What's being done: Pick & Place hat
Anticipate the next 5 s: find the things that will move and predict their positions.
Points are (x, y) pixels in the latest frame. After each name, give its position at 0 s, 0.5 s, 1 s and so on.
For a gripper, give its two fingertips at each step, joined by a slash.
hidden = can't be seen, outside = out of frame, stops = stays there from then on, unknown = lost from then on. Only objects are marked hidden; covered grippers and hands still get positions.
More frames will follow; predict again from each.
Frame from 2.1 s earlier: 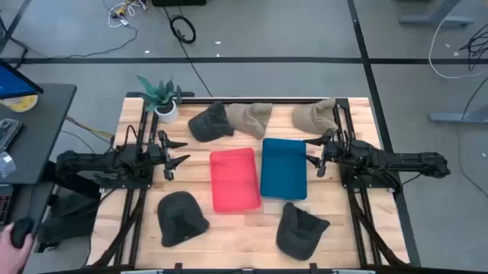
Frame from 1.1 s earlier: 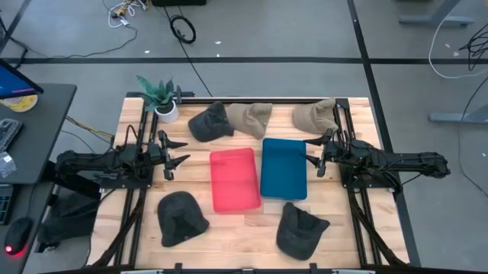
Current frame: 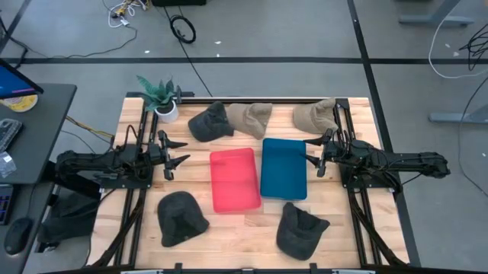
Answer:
robot's right gripper: (300, 154)/(303, 141) (300, 154)/(303, 141) (300, 154)/(303, 141) (300, 154)/(303, 141) (300, 154)/(303, 141) (302, 148)/(306, 135) (342, 126)/(343, 113) (373, 131)/(368, 115) (357, 144)/(350, 125) (338, 148)/(329, 128) (327, 143)/(319, 128)

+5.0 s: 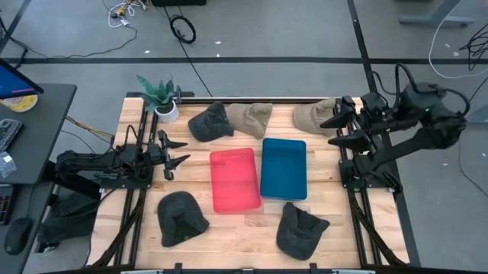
black baseball cap: (300, 232) (300, 232) (300, 232) (300, 232) (300, 232) (298, 233) (290, 242) stops
robot's right gripper: (327, 143)/(319, 128) (315, 163)/(318, 151) (309, 207)/(313, 192) (306, 231)/(309, 215) (307, 233)/(310, 219) (300, 242)/(302, 228) (289, 256)/(289, 242) (291, 255)/(289, 240) (294, 250)/(293, 236) stops

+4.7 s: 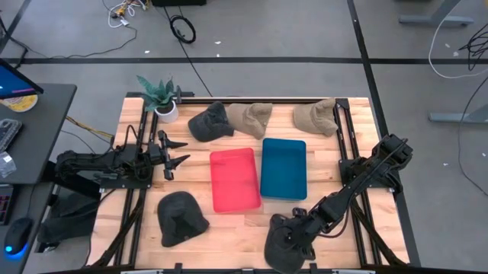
black baseball cap: (287, 244) (288, 242) (287, 235) (280, 215) (278, 175) (280, 177) stops
robot's right gripper: (294, 249)/(292, 235) (295, 246)/(294, 238) (296, 243)/(296, 243) (288, 213)/(288, 213) (286, 176)/(286, 175) (285, 182)/(285, 182) (286, 180)/(285, 178) (286, 182)/(285, 175) (283, 169)/(283, 159) (282, 138)/(286, 129) (291, 132)/(296, 123)

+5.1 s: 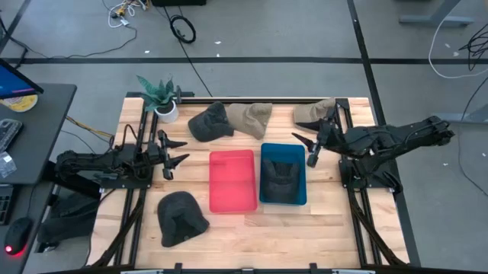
robot's left gripper: (188, 144)/(190, 155) (179, 139)/(177, 149) (166, 168)/(155, 180) (184, 185)/(175, 197) (195, 192)/(192, 206) (187, 207)/(185, 219) (183, 205)/(184, 217) (178, 206)/(180, 217) (178, 205)/(182, 215) (176, 209)/(181, 219) (172, 213)/(178, 223)

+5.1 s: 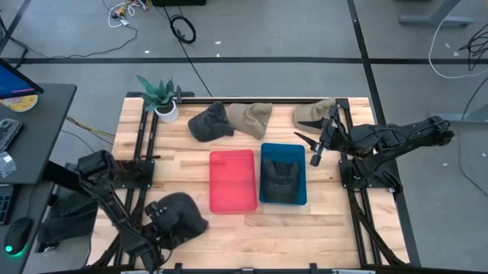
black baseball cap: (180, 219) (180, 213) (180, 206) (198, 178) (204, 174) (209, 170) (209, 170) (210, 169) (212, 168) (218, 164) (224, 161)
robot's left gripper: (172, 214)/(178, 223) (173, 220)/(174, 220) (174, 201)/(174, 201) (192, 176)/(192, 176) (198, 173)/(198, 173) (203, 169)/(203, 169) (203, 168)/(203, 169) (205, 167)/(205, 168) (207, 170)/(207, 170) (207, 173)/(207, 173) (207, 170)/(210, 180)
robot's right gripper: (294, 132)/(298, 122) (294, 132)/(298, 122) (287, 135)/(290, 126) (261, 146)/(264, 136) (250, 162)/(251, 152) (227, 170)/(228, 160) (213, 178)/(213, 168) (212, 176)/(212, 166) (210, 168)/(211, 158) (211, 167)/(211, 166) (221, 158)/(221, 158)

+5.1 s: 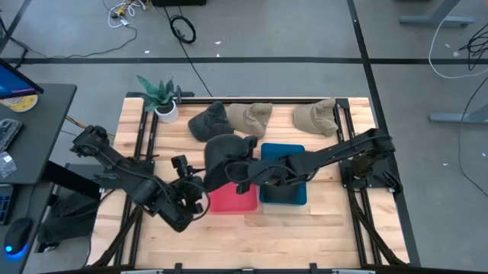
black baseball cap: (225, 161) (257, 152) (277, 162) (278, 166) (279, 169) stops
robot's right gripper: (227, 156)/(227, 155) (260, 147)/(260, 146) (279, 154)/(279, 154) (281, 156)/(281, 155) (283, 157)/(283, 157) (283, 159)/(284, 158) (283, 162)/(284, 160) (283, 163)/(284, 162) (281, 166)/(283, 161) (280, 163)/(281, 156) (267, 169)/(267, 161)

